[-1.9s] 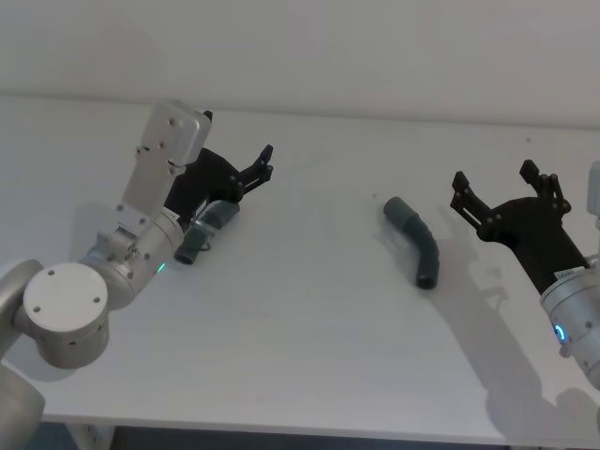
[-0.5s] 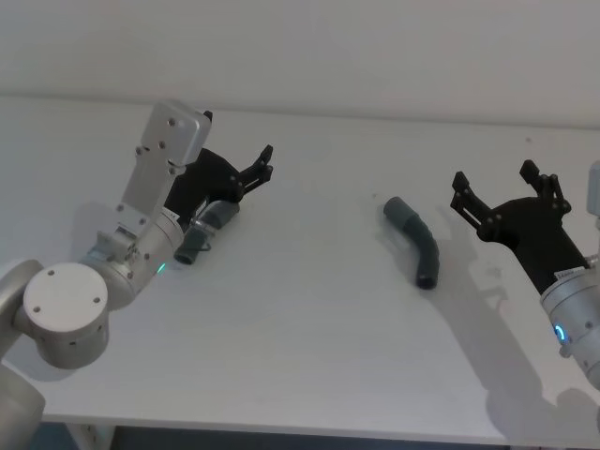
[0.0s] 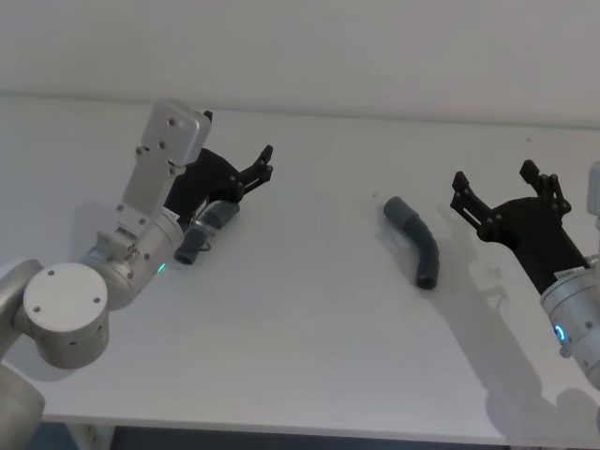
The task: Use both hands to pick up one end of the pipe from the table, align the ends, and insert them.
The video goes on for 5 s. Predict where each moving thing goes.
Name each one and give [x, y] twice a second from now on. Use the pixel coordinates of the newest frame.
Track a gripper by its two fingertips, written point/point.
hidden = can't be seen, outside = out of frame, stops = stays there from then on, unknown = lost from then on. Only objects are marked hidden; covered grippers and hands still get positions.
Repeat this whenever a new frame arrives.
robot's left gripper: [211, 115]/[269, 150] [211, 115]/[269, 150] [204, 129]/[260, 163] [200, 147]/[250, 186] [199, 158]/[245, 198] [187, 174]/[233, 211] [181, 177]/[227, 212] [183, 179]/[227, 214] [187, 185]/[231, 220] [188, 190]/[233, 223] [198, 197]/[226, 217]

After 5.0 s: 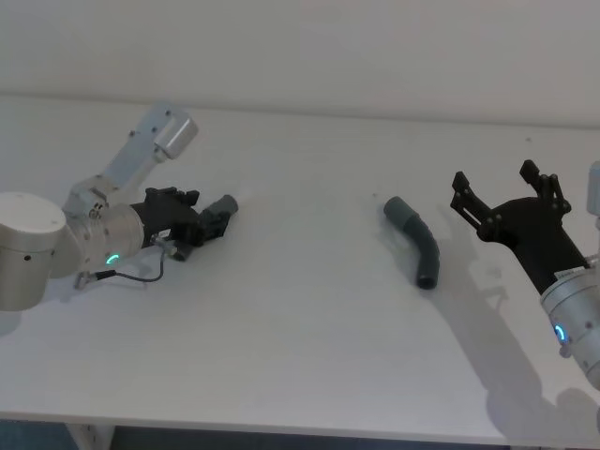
gray pipe with white connector: [208, 221] [205, 217] [205, 217] [205, 217] [205, 217] [205, 217] [205, 217] [205, 217] [206, 214] [209, 208] [212, 202]
gray corrugated pipe: [419, 239] [419, 239] [419, 239] [419, 239] [419, 239] [419, 239] [419, 239] [419, 239] [420, 237] [421, 231] [422, 226]
robot's left gripper: [198, 197]/[226, 217] [203, 202]/[219, 213] [204, 202]/[219, 213] [204, 202]/[219, 213] [204, 202]/[219, 213] [204, 202]/[219, 213] [204, 202]/[219, 213] [204, 202]/[219, 213] [204, 202]/[219, 213] [204, 202]/[219, 213] [211, 184]/[226, 196]
robot's right gripper: [458, 175]/[524, 162] [458, 175]/[524, 162] [457, 175]/[523, 162] [431, 193]/[492, 175] [403, 218]/[460, 199] [394, 231]/[450, 213] [392, 237]/[447, 219] [394, 239]/[445, 223] [404, 236]/[434, 227] [415, 234]/[425, 231] [415, 221]/[425, 217]

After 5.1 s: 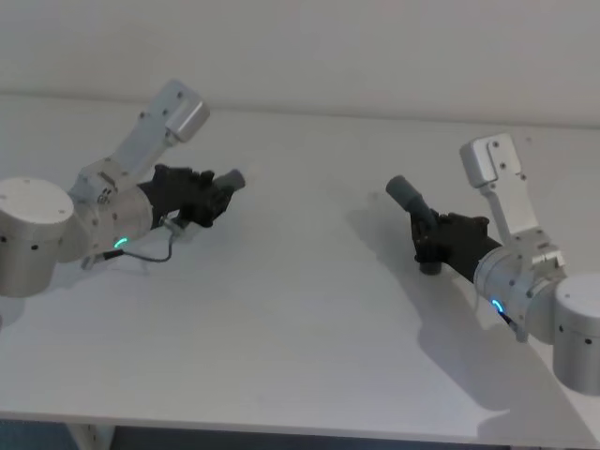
gray pipe with white connector: [215, 193] [229, 173] [243, 178] [251, 190] [260, 201] [264, 216] [263, 221] [262, 222] [263, 221] [269, 219] [274, 216]
gray corrugated pipe: [422, 220] [418, 198] [410, 198] [401, 220] [392, 242] [393, 251] [395, 252] [396, 245] [395, 238] [395, 234] [395, 230]
robot's left gripper: [213, 177]/[229, 190] [231, 154]/[245, 169] [247, 164]/[259, 182] [255, 173]/[264, 193] [264, 185]/[272, 205] [270, 199]/[276, 221] [270, 205]/[275, 227] [267, 207]/[272, 229] [267, 205]/[273, 226] [272, 202]/[278, 223] [281, 200]/[287, 221]
robot's right gripper: [415, 216]/[425, 213] [411, 194]/[421, 189] [401, 197]/[409, 189] [389, 218]/[396, 207] [383, 247]/[388, 234] [385, 257]/[388, 244] [386, 257]/[389, 244] [388, 251]/[391, 238] [387, 243]/[391, 231] [387, 239]/[391, 227] [387, 235]/[391, 223]

